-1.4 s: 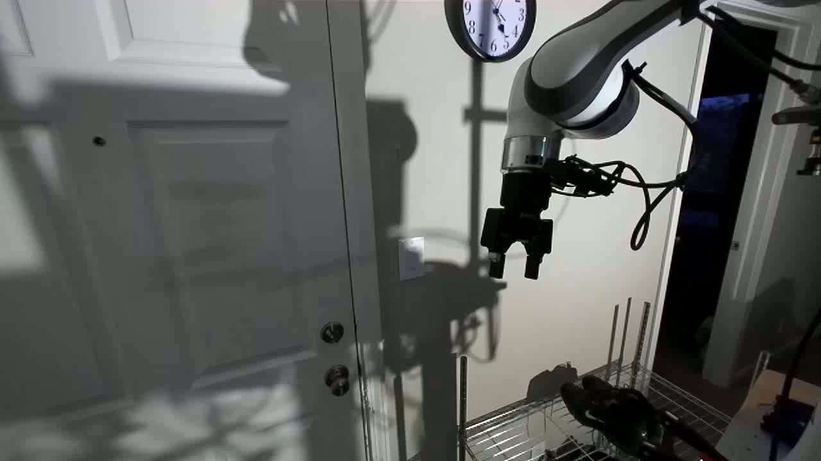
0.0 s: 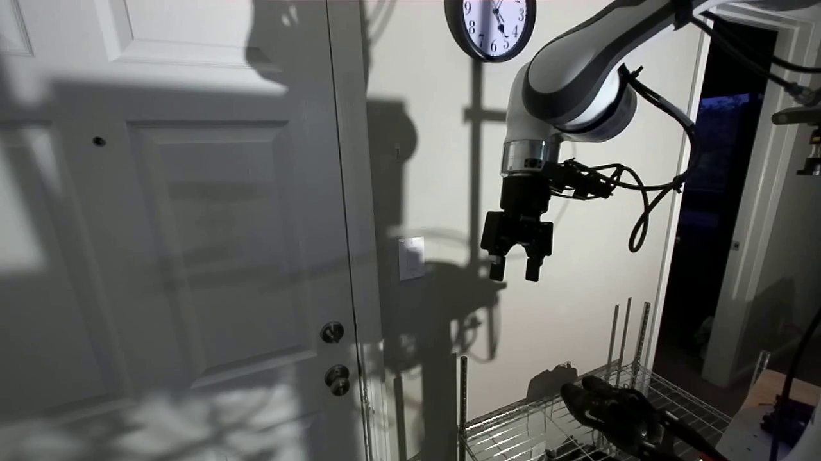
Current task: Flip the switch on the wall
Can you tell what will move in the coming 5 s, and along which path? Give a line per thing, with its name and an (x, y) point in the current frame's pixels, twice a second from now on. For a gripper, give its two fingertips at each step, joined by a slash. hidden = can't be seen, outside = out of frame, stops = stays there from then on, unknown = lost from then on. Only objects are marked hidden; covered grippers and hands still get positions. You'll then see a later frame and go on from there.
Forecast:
black robot gripper: (496, 279)/(532, 280) (475, 289)/(510, 289) (456, 298)/(491, 296) (451, 292)/(487, 285) (450, 289)/(485, 281) (449, 287)/(484, 280) (448, 285)/(481, 277) (438, 278)/(469, 272) (428, 272)/(458, 267) (419, 268)/(446, 264) (412, 262)/(435, 260)

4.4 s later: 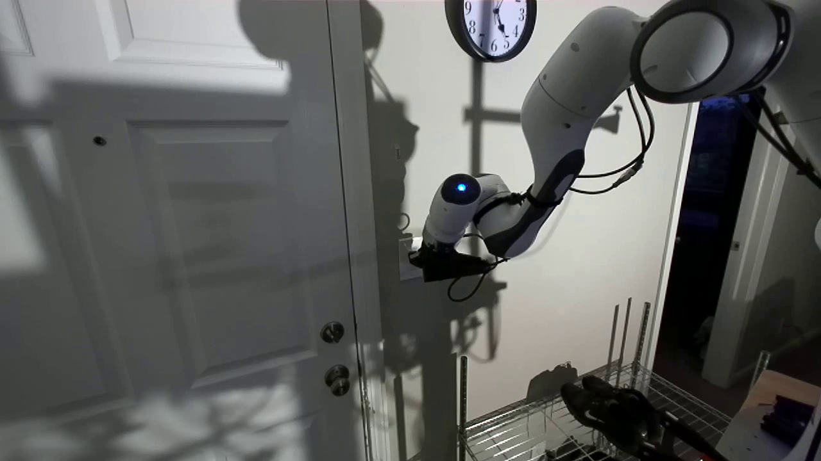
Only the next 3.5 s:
black robot gripper: (421, 269)/(448, 265) (412, 263)/(437, 260) (410, 260)/(432, 258) (408, 257)/(427, 256) (406, 255)/(423, 255) (404, 252)/(420, 254) stops

